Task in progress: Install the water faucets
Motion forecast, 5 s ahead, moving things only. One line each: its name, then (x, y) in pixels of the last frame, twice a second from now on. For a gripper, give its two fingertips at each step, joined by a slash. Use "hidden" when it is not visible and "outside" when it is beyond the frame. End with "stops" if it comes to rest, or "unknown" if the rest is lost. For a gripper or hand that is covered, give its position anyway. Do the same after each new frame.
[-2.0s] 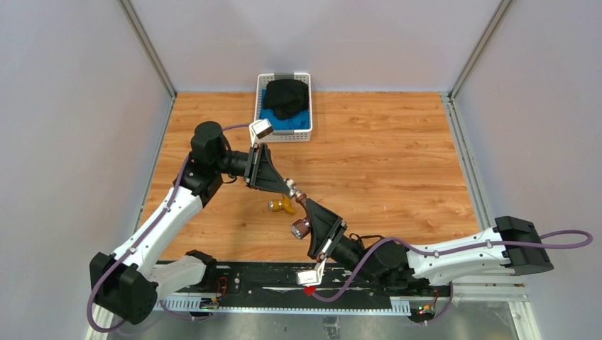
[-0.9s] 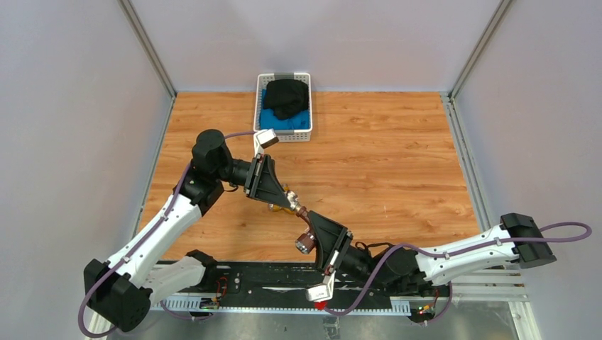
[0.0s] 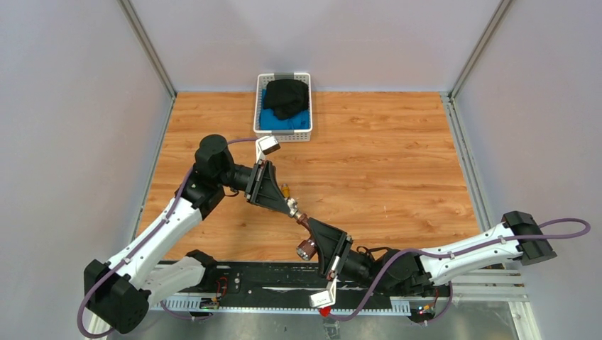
brown faucet: (307, 238) (307, 239) (306, 239) (305, 239) (303, 239) (302, 238) (301, 237) (301, 236) (301, 234) (304, 231) (307, 225)
small silver pipe fitting: (292, 205) (293, 206) (293, 206) (293, 205) (293, 205) (293, 205) (293, 204) (293, 203) (294, 201) (296, 197) (299, 194)
robot's left gripper: (291, 212)/(290, 211) (293, 212)/(291, 211) (293, 212)/(292, 211) (293, 211)/(292, 210) (294, 210)/(293, 210) (294, 212)/(293, 211) (294, 210)/(293, 209) (295, 207)/(294, 206) (296, 204)/(295, 204) (298, 200)/(297, 199) (301, 197)/(301, 195)

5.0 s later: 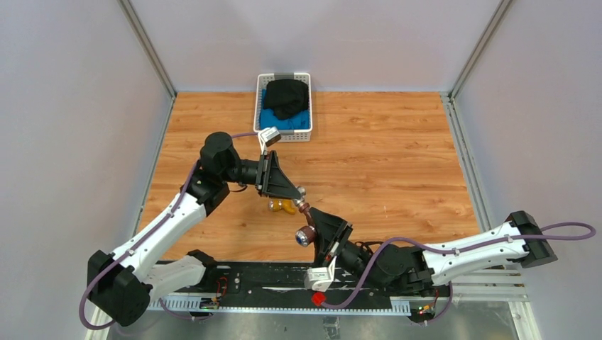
brown faucet: (307, 225) (305, 220) (311, 209) (308, 204) (304, 202) (303, 204) (303, 205) (315, 188) (327, 172) (333, 171) (348, 158)
small silver pipe fitting: (299, 194) (296, 191) (295, 183) (294, 179) (294, 177) (296, 177) (298, 177) (299, 167) (302, 171) (314, 193) (330, 184)
robot's left gripper: (301, 198)/(301, 196) (299, 193)/(298, 193) (300, 185)/(299, 185) (300, 178)/(297, 177) (299, 176)/(297, 174) (301, 177)/(299, 175) (301, 179)/(299, 176) (299, 172)/(297, 170) (286, 163)/(286, 163) (293, 168)/(292, 168) (294, 172)/(308, 198)
robot's right gripper: (306, 215)/(308, 210) (301, 212)/(305, 206) (302, 204)/(308, 197) (299, 196)/(306, 189) (297, 195)/(304, 190) (299, 198)/(303, 194) (299, 198)/(303, 195) (304, 187)/(311, 181) (314, 170)/(320, 166) (317, 173)/(323, 169) (332, 157)/(338, 154)

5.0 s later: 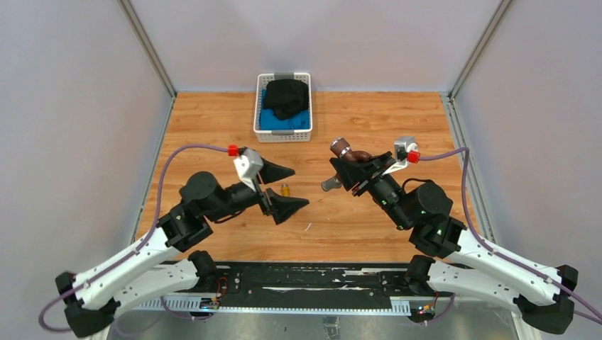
brown faucet: (349, 158) (340, 161) (340, 161) (338, 169) (335, 181) (323, 164) (311, 151) (315, 157) (324, 172) (333, 187) (357, 153)
small silver pipe fitting: (330, 184) (326, 188) (327, 188) (326, 196) (322, 209) (312, 193) (304, 179) (305, 182) (309, 191) (313, 200) (313, 180)
robot's left gripper: (295, 172)/(309, 199) (313, 165)/(328, 197) (328, 178)/(334, 190) (331, 191)/(333, 199) (325, 210)/(324, 219) (314, 184)/(317, 191) (302, 174)/(306, 181) (303, 175)/(307, 182) (305, 180)/(309, 187) (314, 199)/(314, 205) (313, 180)/(317, 184)
robot's right gripper: (332, 157)/(337, 154) (325, 162)/(330, 159) (324, 162)/(330, 159) (325, 173)/(329, 167) (328, 205)/(329, 196) (320, 184)/(327, 168) (313, 150)/(327, 144) (298, 140)/(305, 138) (299, 146)/(302, 141) (324, 192)/(320, 177) (347, 144)/(356, 141)

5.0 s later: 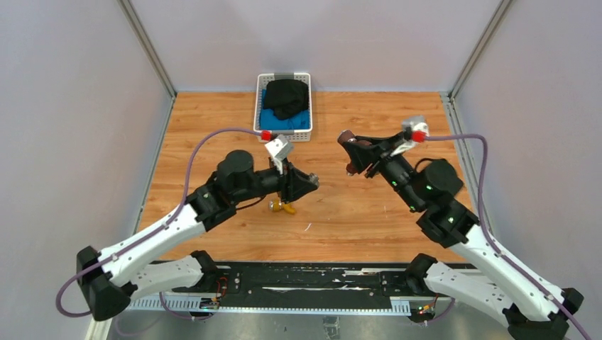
brown faucet: (356, 150) (373, 173) (381, 182) (381, 182) (379, 183) (378, 186) (379, 186) stops
small silver pipe fitting: (312, 179) (316, 189) (316, 192) (315, 193) hidden hidden (316, 188) stops
robot's left gripper: (313, 180)/(316, 184) (313, 187)/(318, 190) (306, 187)/(325, 192) (302, 183)/(325, 190) (305, 193)/(318, 197) (309, 187)/(317, 192) (296, 173)/(317, 183) (307, 184)/(328, 173) (307, 189)/(322, 178) (306, 186)/(314, 180) (307, 188)/(317, 180)
robot's right gripper: (345, 140)/(354, 135) (371, 168)/(380, 167) (379, 171)/(388, 171) (379, 171)/(388, 171) (377, 173)/(387, 172) (375, 175)/(385, 174) (376, 176)/(386, 175) (375, 176)/(385, 175) stops

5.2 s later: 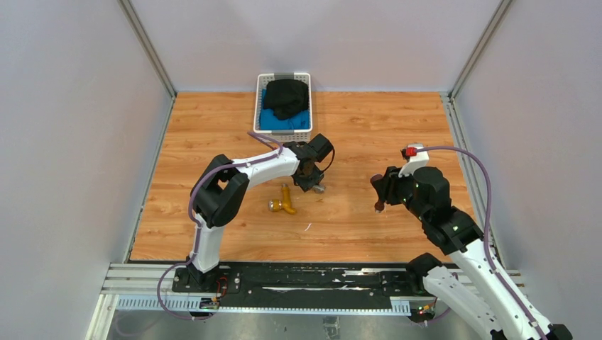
brown faucet: (379, 191) (379, 191) (381, 191) (394, 190) (414, 188) (411, 191) (391, 182) (362, 168) (359, 159) (358, 162) (353, 171)
robot's left gripper: (310, 187)/(316, 181) (309, 185)/(315, 180) (302, 162)/(309, 160) (292, 170)/(299, 169) (299, 178)/(305, 177) (291, 182)/(305, 178) (287, 158)/(313, 155) (323, 170)/(341, 183) (342, 179)/(354, 189) (353, 175)/(358, 180) (347, 177)/(351, 181)
robot's right gripper: (376, 181)/(385, 180) (376, 181)/(386, 180) (375, 182)/(384, 181) (391, 178)/(401, 178) (414, 179)/(425, 180) (413, 182)/(424, 183) (390, 173)/(400, 172) (356, 156)/(359, 155) (362, 146)/(362, 145) (363, 147)/(362, 146) (362, 158)/(362, 155)

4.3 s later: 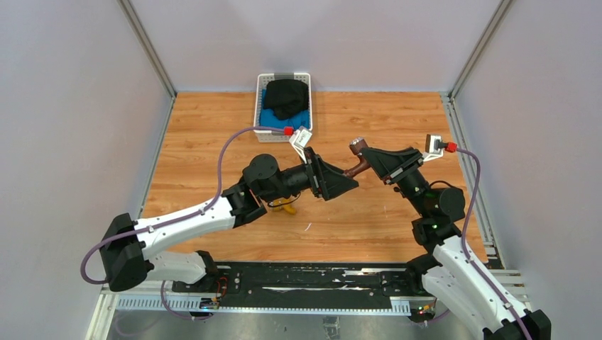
brown faucet: (360, 159) (355, 168) (349, 178) (346, 184) (349, 184) (352, 183) (356, 183) (361, 182) (392, 171) (398, 170) (398, 173)
robot's left gripper: (350, 175)/(358, 182) (353, 176)/(356, 178) (334, 179)/(336, 186) (329, 190)/(331, 198) (332, 191)/(334, 198) (333, 193)/(334, 200) (333, 194)/(334, 201) (330, 181)/(334, 206) (304, 163)/(329, 177) (291, 183)/(312, 183) (294, 184)/(306, 180)
robot's right gripper: (363, 147)/(363, 146) (364, 150)/(363, 149) (352, 177)/(357, 165) (345, 189)/(345, 177) (340, 190)/(340, 185) (335, 193)/(335, 189) (333, 194)/(334, 190) (340, 192)/(342, 188) (380, 171)/(387, 169) (390, 174)/(397, 172) (384, 177)/(391, 174)

